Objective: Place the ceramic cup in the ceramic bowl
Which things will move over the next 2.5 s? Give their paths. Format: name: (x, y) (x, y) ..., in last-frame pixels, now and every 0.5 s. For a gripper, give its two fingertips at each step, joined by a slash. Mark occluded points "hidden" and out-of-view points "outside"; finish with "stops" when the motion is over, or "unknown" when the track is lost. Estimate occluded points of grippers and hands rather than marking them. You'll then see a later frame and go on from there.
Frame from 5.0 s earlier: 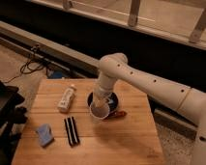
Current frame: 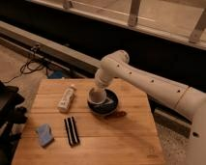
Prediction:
white ceramic cup: (97, 97) (97, 97) (97, 96) (98, 96) (105, 98) (111, 104)
robot's right gripper: (95, 94)/(94, 87) (95, 94)/(94, 86) (95, 94)/(93, 86) (96, 96)/(94, 84) (105, 100)/(105, 81) (107, 98)/(107, 83)

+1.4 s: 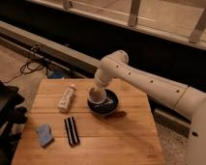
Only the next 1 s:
white ceramic cup: (97, 96) (103, 97) (111, 104)
robot's right gripper: (95, 95)/(94, 85) (102, 100)/(102, 81) (108, 99)/(108, 81)

